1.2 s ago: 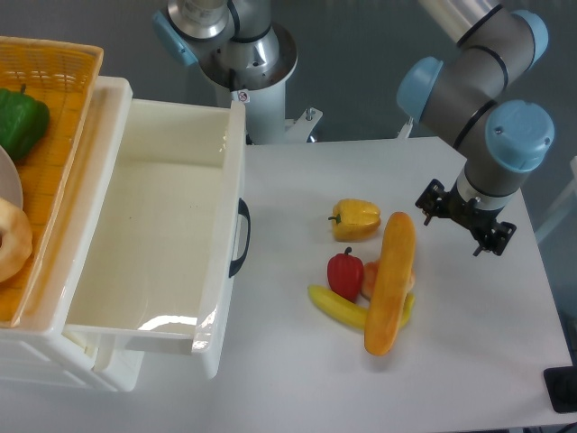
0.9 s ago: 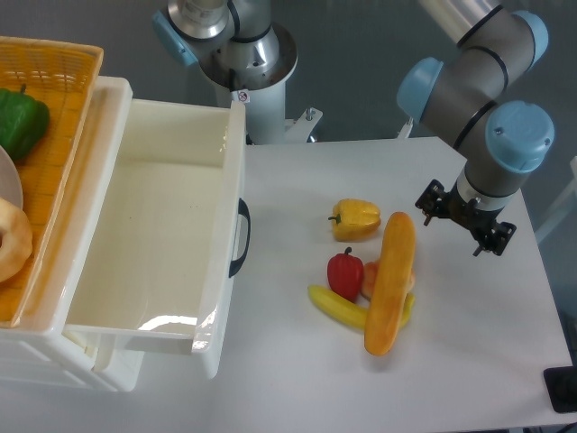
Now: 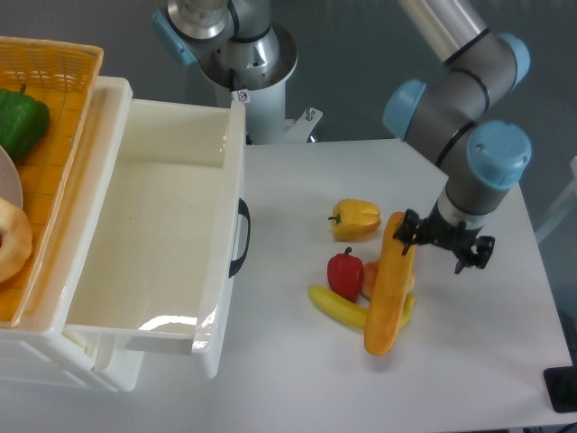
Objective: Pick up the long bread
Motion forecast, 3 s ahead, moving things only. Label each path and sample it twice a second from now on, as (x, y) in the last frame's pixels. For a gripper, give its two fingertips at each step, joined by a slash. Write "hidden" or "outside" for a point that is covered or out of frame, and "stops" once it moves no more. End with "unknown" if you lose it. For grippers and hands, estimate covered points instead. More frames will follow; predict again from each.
long orange baguette bread: (390, 283) (390, 283) (390, 283) (390, 283) (394, 285) (411, 283) (435, 276)
gripper: (455, 266)/(407, 250) (441, 291)/(392, 279) (432, 297)/(385, 286) (420, 303)/(373, 292) (401, 303)/(386, 299) (407, 298)/(407, 298) (451, 278)/(451, 278)

